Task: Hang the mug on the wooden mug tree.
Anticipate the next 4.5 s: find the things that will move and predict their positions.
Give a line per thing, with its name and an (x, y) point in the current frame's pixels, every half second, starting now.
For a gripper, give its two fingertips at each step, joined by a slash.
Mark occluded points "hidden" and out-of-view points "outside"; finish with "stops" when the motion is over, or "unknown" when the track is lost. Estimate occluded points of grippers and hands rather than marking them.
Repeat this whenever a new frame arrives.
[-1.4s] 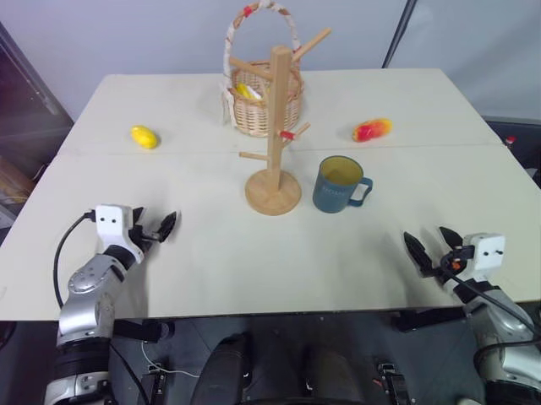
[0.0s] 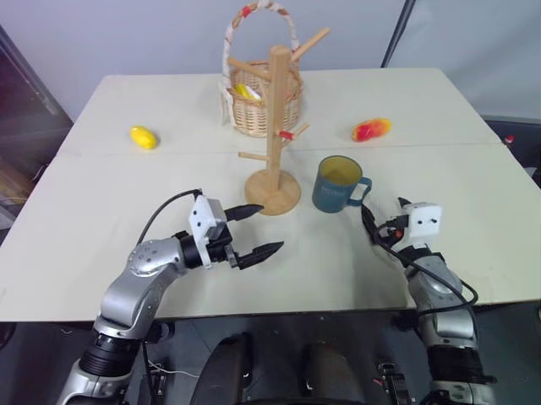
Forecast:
blue mug with yellow interior: (341, 184) (341, 186) (342, 189) (335, 193) (308, 200) (295, 185) (282, 170) (276, 165) stops
left gripper: (265, 207)/(284, 241) (267, 207)/(287, 242) (269, 207)/(289, 243) (267, 204)/(287, 240) (251, 190)/(272, 223) (245, 175)/(267, 209) (238, 160)/(262, 196) (225, 158)/(249, 191) (192, 174)/(220, 195) (159, 189)/(191, 198)
right gripper: (361, 202)/(398, 197) (360, 197)/(386, 193) (359, 193)/(373, 190) (352, 188)/(358, 185) (323, 173)/(327, 168) (309, 158)/(313, 153) (295, 143)/(300, 138) (296, 147)/(303, 140) (317, 168)/(332, 159) (338, 190)/(360, 178)

